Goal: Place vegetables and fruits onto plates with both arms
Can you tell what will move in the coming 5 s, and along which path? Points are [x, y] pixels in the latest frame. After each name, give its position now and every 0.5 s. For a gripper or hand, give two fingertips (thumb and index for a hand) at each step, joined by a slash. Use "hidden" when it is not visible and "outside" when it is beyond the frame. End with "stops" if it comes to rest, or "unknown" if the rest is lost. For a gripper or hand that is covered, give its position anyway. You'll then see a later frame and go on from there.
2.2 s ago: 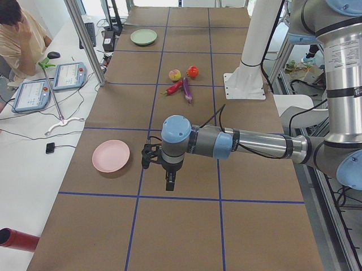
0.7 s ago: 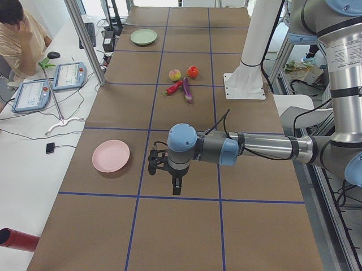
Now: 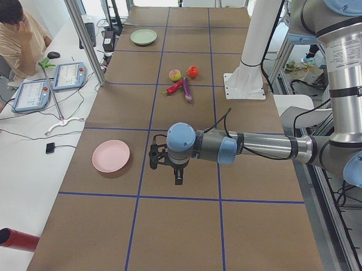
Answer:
robot's left gripper: [178, 179]/[178, 159] [180, 147]/[177, 129] [180, 121]/[175, 107] [187, 103]/[178, 93] [194, 95]/[183, 89] [194, 93]/[182, 89] [196, 95]/[185, 92] [195, 95]/[184, 92] [192, 95]/[181, 92] [191, 97]/[180, 94] [189, 97]/[182, 96]
robot's right gripper: [181, 9]/[180, 5] [178, 13]/[177, 10] [177, 26]/[177, 24] [173, 39]/[176, 37] [173, 53]/[177, 50] [169, 59]/[174, 56] stops

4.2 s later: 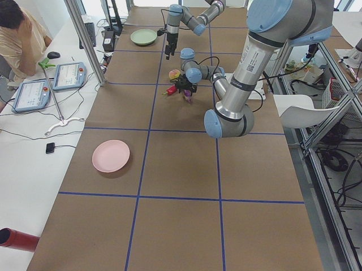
purple eggplant: [187, 90] [186, 89] [185, 87] [179, 85] [173, 85] [169, 87] [165, 89] [155, 98] [145, 109] [131, 124] [117, 141]
yellow-pink peach: [175, 75] [175, 75] [175, 75] hidden hidden hidden [175, 75] [172, 72] [168, 69] [159, 57] [150, 45]
robot's left gripper: [191, 96]/[180, 93] [190, 98]/[180, 95] [187, 94]/[182, 93] [182, 89]/[177, 87] [167, 92]/[163, 89] [162, 95]/[158, 92] [161, 95]/[157, 93] [155, 96]/[151, 93] [138, 112]/[136, 108] [121, 137]/[121, 133] [107, 149]/[108, 145]
robot's right gripper: [167, 60]/[172, 56] [167, 60]/[172, 56] [169, 62]/[173, 58] [173, 67]/[178, 63] [175, 70]/[181, 66] [172, 73]/[178, 69] [172, 76]/[178, 72] [173, 77]/[178, 73] [166, 71]/[171, 69] [151, 56]/[157, 54] [145, 46]/[150, 43]

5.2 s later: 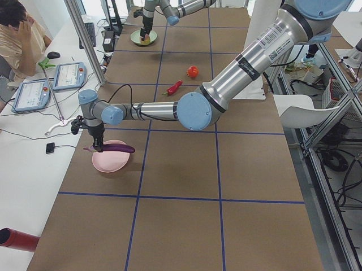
red chili pepper: [174, 88] [174, 88] [174, 88] [174, 88] [174, 88] [174, 88] [174, 88] [174, 88] [174, 88] [171, 84] [159, 76]
yellow-pink peach: [145, 40] [146, 37] [146, 34] [147, 32] [147, 32] [148, 32] [149, 33] [149, 33] [149, 33] [149, 33] hidden
human hand on the left: [14, 29]/[9, 25] [13, 29]/[9, 25] [13, 29]/[8, 25] [12, 29]/[8, 25] [9, 30]/[7, 23] [6, 30]/[7, 22] stops
robot's left gripper: [102, 152]/[102, 147] [96, 156]/[97, 152] [92, 155]/[95, 143] [92, 130]/[93, 118] [124, 103]/[118, 92] [156, 90]/[147, 82] [174, 88]/[164, 82] [179, 88]/[170, 83] [180, 90]/[173, 85] [178, 88]/[175, 86] [165, 75]/[162, 73]
robot's right gripper: [143, 42]/[148, 38] [144, 37]/[147, 32] [146, 35]/[149, 30] [146, 34]/[149, 29] [145, 34]/[148, 28] [143, 31]/[147, 26] [151, 37]/[155, 33] [157, 40]/[163, 37] [161, 42]/[167, 40] [170, 50]/[175, 48] [183, 65]/[187, 61]

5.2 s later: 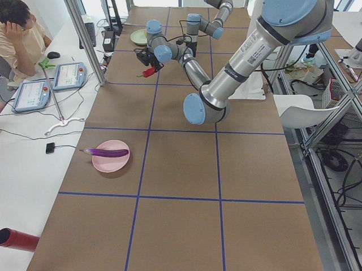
red chili pepper: [150, 71] [143, 72] [133, 77] [122, 85] [114, 92] [110, 103] [106, 121] [103, 139] [99, 158] [103, 162] [106, 164]
round red fruit: hidden [192, 72] [192, 72] [192, 72] [192, 73] [186, 68] [174, 59] [161, 51] [148, 42] [144, 37] [141, 34]
human hand on the left: [4, 31]/[8, 22] [7, 30]/[12, 22] [8, 32]/[10, 23] [8, 34]/[8, 25] [10, 35]/[10, 25] [13, 34]/[13, 24] [15, 33]/[16, 23] [16, 32]/[18, 22] [17, 31]/[21, 20] [18, 31]/[22, 21] [20, 31]/[24, 21]
robot's left gripper: [156, 72]/[153, 70] [149, 73]/[146, 70] [140, 78]/[138, 75] [128, 89]/[125, 86] [121, 95]/[119, 92] [117, 105]/[115, 102] [104, 143]/[104, 139] [103, 153]/[103, 149] [105, 162]/[105, 159] [107, 167]/[107, 159] [104, 156]/[104, 144]
robot's right gripper: [187, 69]/[191, 65] [189, 71]/[194, 66] [192, 73]/[195, 68] [192, 74]/[196, 69] [191, 74]/[195, 70] [186, 70]/[190, 66] [166, 54]/[171, 51] [154, 47]/[160, 45] [146, 44]/[151, 41] [141, 39]/[147, 36] [141, 36]/[145, 32]

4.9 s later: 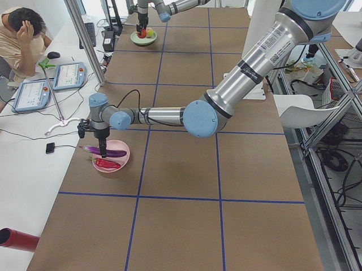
human hand on the left: [19, 31]/[23, 21] [23, 29]/[29, 21] [28, 28]/[34, 21] [32, 26]/[40, 21] [33, 37]/[40, 33] [34, 48]/[40, 45] [36, 59]/[40, 57] [34, 64]/[38, 64] [32, 69]/[36, 70] [29, 66]/[31, 68] [19, 39]/[18, 38]
robot's left gripper: [104, 158]/[104, 146] [104, 154]/[103, 142] [105, 144]/[105, 132] [121, 135]/[121, 122] [133, 161]/[136, 146] [147, 176]/[151, 157] [154, 182]/[158, 162] [160, 191]/[163, 172] [167, 185]/[168, 166] [169, 182]/[169, 163] [169, 178]/[170, 159]
robot's right gripper: [140, 36]/[145, 32] [140, 38]/[145, 33] [140, 37]/[144, 31] [142, 28]/[146, 23] [151, 16]/[153, 12] [161, 10]/[163, 6] [167, 6]/[167, 2] [173, 5]/[173, 0] [175, 6]/[175, 1] stops

